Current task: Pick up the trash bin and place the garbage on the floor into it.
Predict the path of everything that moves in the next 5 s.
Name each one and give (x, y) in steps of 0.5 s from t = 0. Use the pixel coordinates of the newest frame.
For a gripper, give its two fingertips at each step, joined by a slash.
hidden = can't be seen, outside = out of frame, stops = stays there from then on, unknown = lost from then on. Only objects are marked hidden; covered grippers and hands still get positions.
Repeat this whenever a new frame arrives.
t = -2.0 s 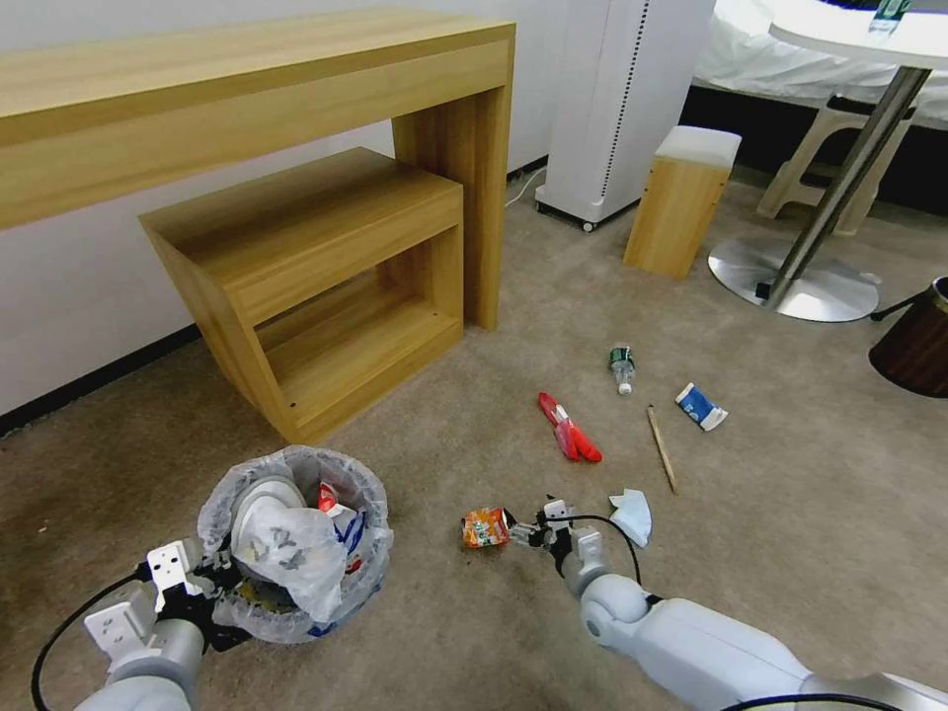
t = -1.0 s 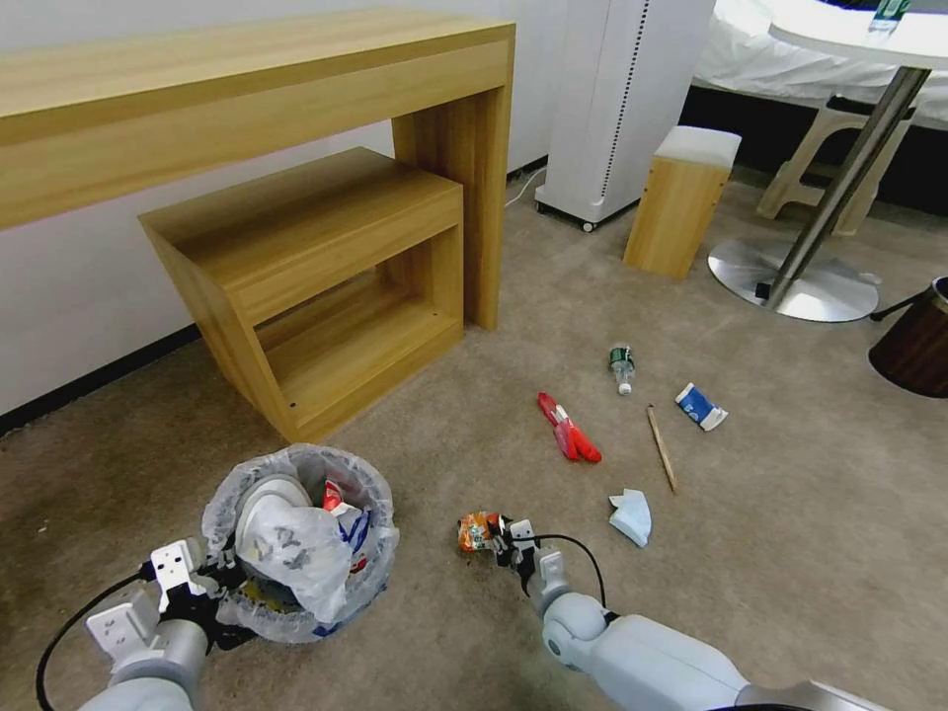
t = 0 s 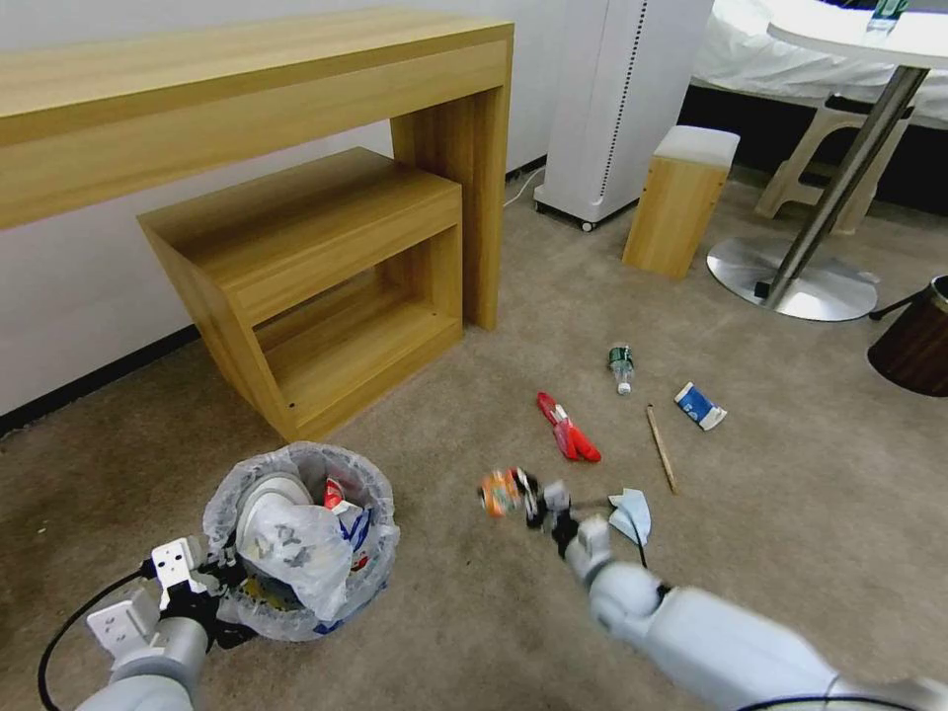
orange snack wrapper: (502, 492) (430, 390) (354, 440) (349, 470) (345, 499) (341, 509) stops
light blue face mask: (631, 517) (631, 517) hidden hidden (631, 517) (631, 517) (631, 517) (619, 512) (576, 497) (539, 489) (532, 487)
wooden stick: (662, 449) (662, 449) (662, 449) (662, 449) (662, 449) (662, 449) (662, 449) hidden (599, 431) (557, 419) (548, 416)
red plastic wrapper: (569, 430) (569, 430) (569, 430) (569, 430) (569, 430) (569, 430) (569, 430) (556, 427) (509, 422) (469, 422) (461, 422)
robot's right gripper: (520, 475)/(516, 477) (440, 359)/(435, 363) (369, 413)/(364, 419) (369, 456)/(362, 466) (383, 440)/(351, 479) (412, 389)/(365, 430) (548, 342)/(495, 357) (642, 350)/(585, 357) (649, 356)/(591, 363) (645, 355)/(587, 366) (643, 363)/(586, 374)

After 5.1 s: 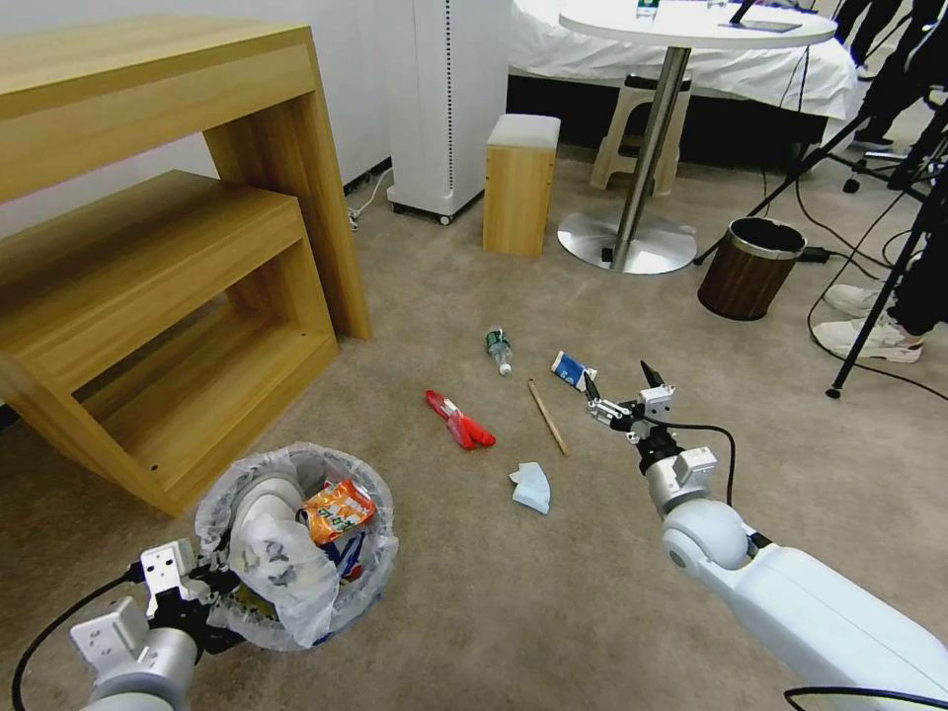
light blue face mask: (532, 487) (533, 493) (535, 514) (537, 536) (539, 557) stops
wooden stick: (548, 416) (550, 422) (552, 437) (554, 453) (557, 468) stops
red plastic wrapper: (461, 422) (461, 425) (461, 441) (461, 458) (461, 474) stops
robot's right gripper: (643, 364)/(586, 375) (644, 365)/(587, 375) (641, 361)/(584, 372) (640, 359)/(585, 370) (601, 399)/(549, 408) (581, 490)/(530, 492) (581, 533)/(531, 538) (570, 529)/(523, 537) (569, 528)/(524, 538) (561, 520)/(515, 532) (555, 537)/(516, 547)

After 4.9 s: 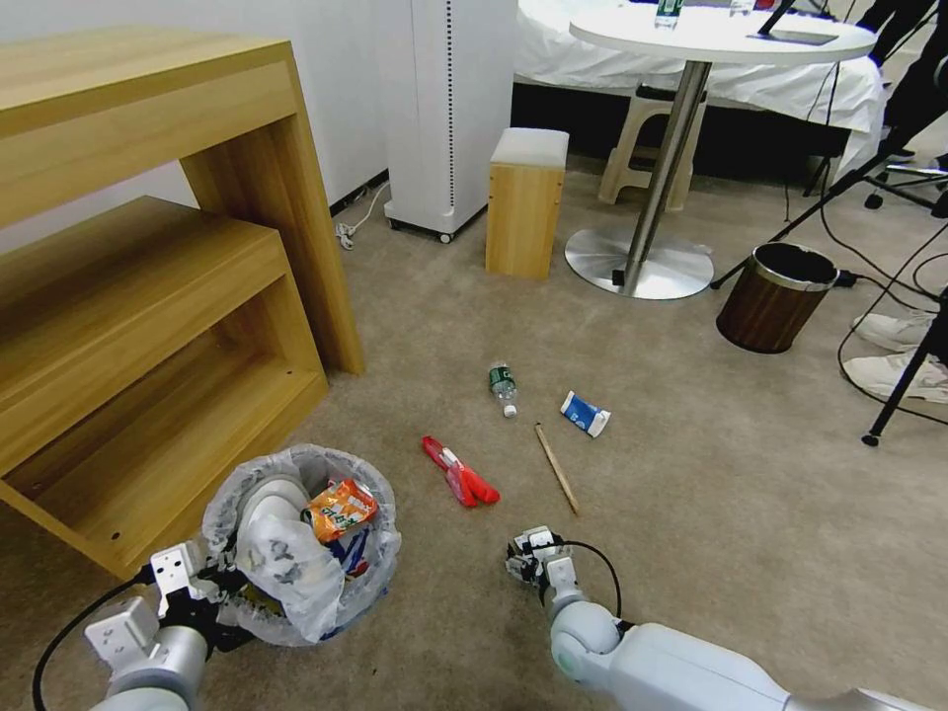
light blue face mask: (538, 555) (549, 550) (537, 511) (461, 409) (388, 434) (315, 459) (329, 474) (323, 464) (314, 474) stops
robot's right gripper: (552, 535)/(511, 546) (564, 542)/(544, 548) (541, 494)/(541, 494) (431, 374)/(431, 374) (336, 421)/(336, 422) (316, 460)/(316, 460) (333, 463)/(328, 470) (348, 445)/(317, 484) (368, 441)/(325, 496) (357, 418)/(308, 472) (487, 348)/(432, 362)

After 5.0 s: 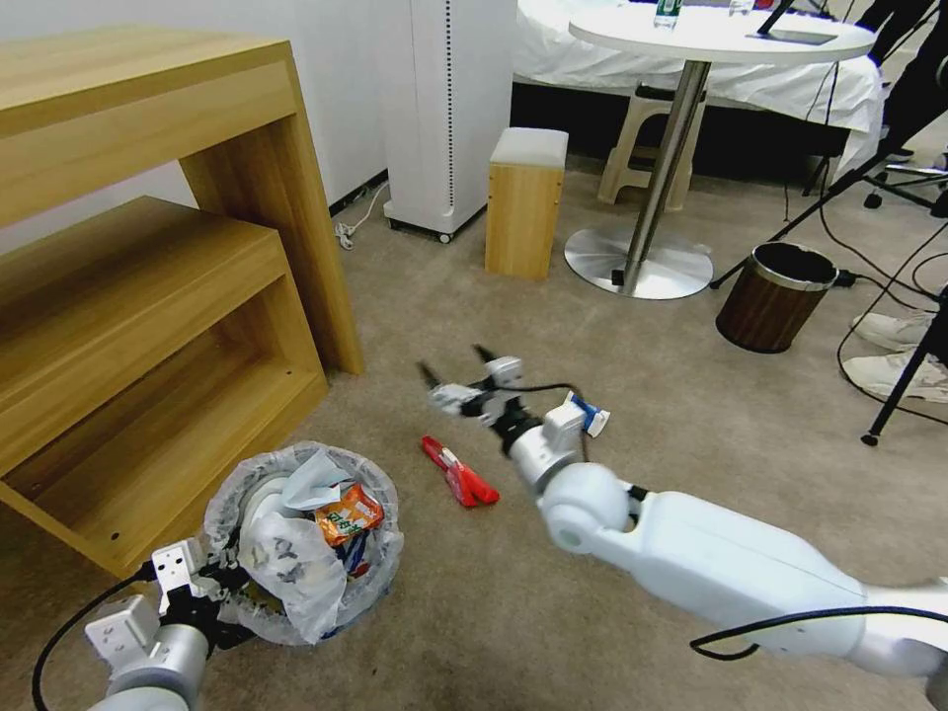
wooden stick: hidden (557, 468) (557, 469) (557, 472) (560, 492) (563, 508) (564, 517) stops
red plastic wrapper: (461, 474) (461, 474) (460, 475) (459, 478) (459, 498) (459, 514) (459, 524) stops
robot's right gripper: (487, 348)/(432, 362) (567, 358)/(512, 368) (594, 349)/(537, 361) (614, 361)/(557, 374) (612, 362)/(554, 374) (603, 360)/(546, 373) (595, 358)/(540, 375) (583, 396)/(533, 410) (588, 475)/(539, 487) (648, 528)/(596, 536) (619, 529)/(572, 543)

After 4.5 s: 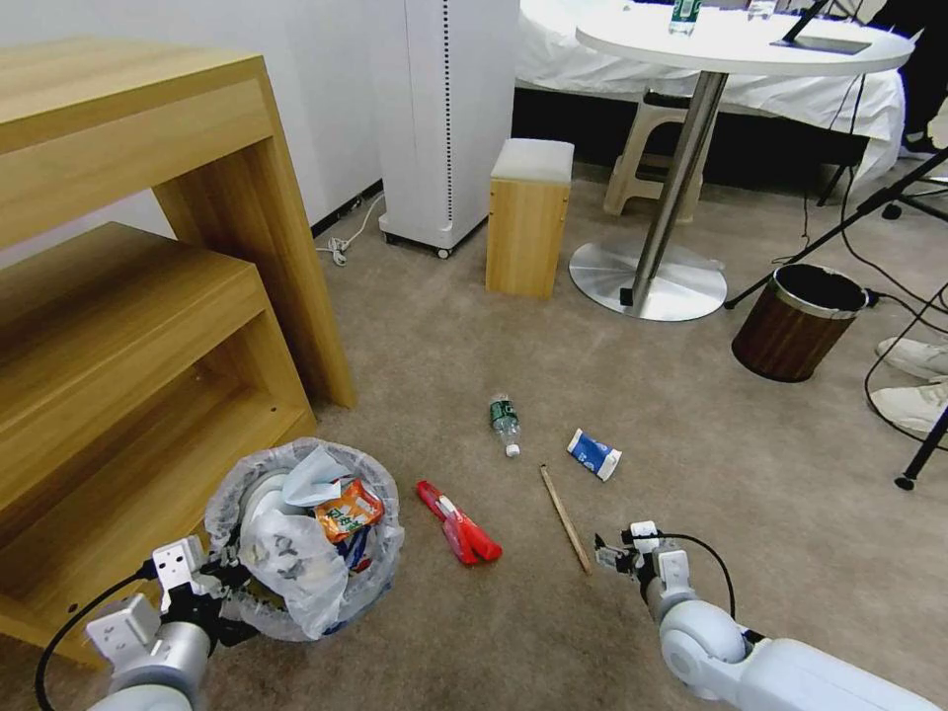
wooden stick: (564, 517) (564, 517) (564, 517) (564, 517) (569, 517) (569, 518) (560, 504) (513, 443) (421, 369) (333, 386) (293, 433)
robot's right gripper: (648, 528)/(596, 536) (619, 529)/(572, 543) (617, 537)/(576, 553) (609, 540)/(577, 556) (595, 542)/(579, 552) (587, 545)/(587, 545) (584, 537)/(584, 537) (539, 468)/(539, 469) (450, 409)/(450, 409) (387, 432)/(386, 433) (355, 472)/(355, 472)

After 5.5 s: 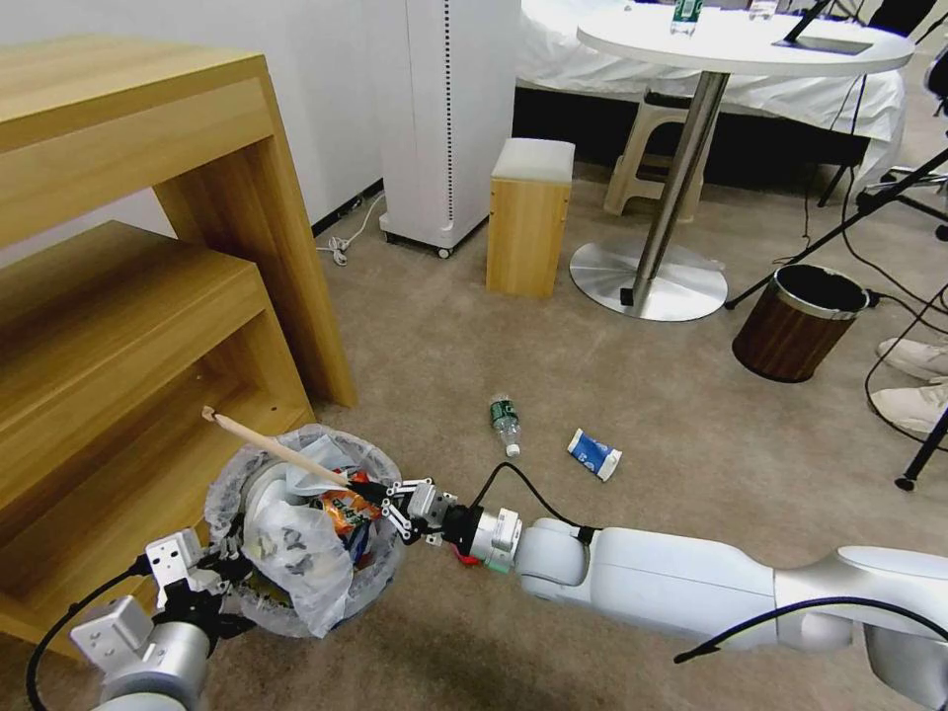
red plastic wrapper: (459, 524) (459, 524) (459, 524) (459, 524) (459, 524) (459, 524) (459, 522) (459, 518) (459, 514) (464, 465) (403, 413)
robot's right gripper: (352, 489)/(352, 490) (364, 480)/(354, 501) (377, 447)/(344, 503) (439, 408)/(393, 452) (512, 436)/(467, 454) (515, 494)/(473, 514) (491, 517)/(453, 542) (490, 521)/(461, 543) (481, 524)/(472, 532) (479, 489)/(478, 490) (420, 441)/(419, 442)

